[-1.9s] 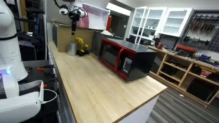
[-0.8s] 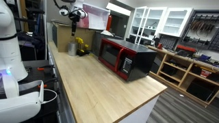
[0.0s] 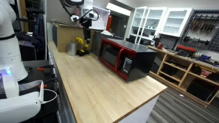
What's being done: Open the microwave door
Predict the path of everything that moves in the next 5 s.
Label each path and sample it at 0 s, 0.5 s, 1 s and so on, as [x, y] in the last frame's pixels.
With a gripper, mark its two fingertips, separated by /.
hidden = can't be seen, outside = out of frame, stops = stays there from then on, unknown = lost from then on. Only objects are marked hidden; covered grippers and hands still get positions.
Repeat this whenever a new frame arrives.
red and black microwave door: [111, 54] [111, 54] [111, 54] [111, 54] [111, 54] [111, 54] [111, 54] [111, 54] [108, 55] [104, 55] [101, 55]
gripper: [89, 43]/[86, 40] [104, 49]/[99, 46] [118, 55]/[110, 53] [124, 58]/[116, 57] [125, 58]/[117, 57] [121, 59]/[118, 58] [121, 59]/[118, 58] [120, 59]/[118, 58] [116, 59]/[113, 58] [99, 60]/[96, 58] [89, 53]/[82, 51]

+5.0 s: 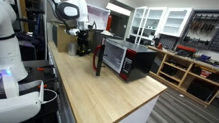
red and black microwave door: [101, 55] [101, 55] [101, 55] [101, 55] [101, 55] [101, 55] [101, 55] [99, 55] [95, 54] [90, 53] [87, 51]
gripper: [89, 53]/[82, 51] [93, 36]/[85, 36] [98, 39]/[91, 37] [111, 43]/[106, 41] [118, 48]/[113, 45] [115, 50]/[112, 46] [110, 51]/[108, 47] [106, 51]/[105, 46] [98, 49]/[99, 46] [89, 46]/[94, 45] [82, 44]/[89, 45]

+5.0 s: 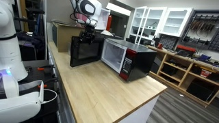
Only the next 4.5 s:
gripper: [82, 44]/[89, 45] [77, 42]/[86, 43] [75, 40]/[84, 42] [75, 41]/[84, 43] [84, 48]/[92, 49] [92, 51]/[98, 51] [103, 45]/[104, 45] [113, 37]/[110, 36] [112, 31]/[108, 29] [110, 28]/[106, 25]

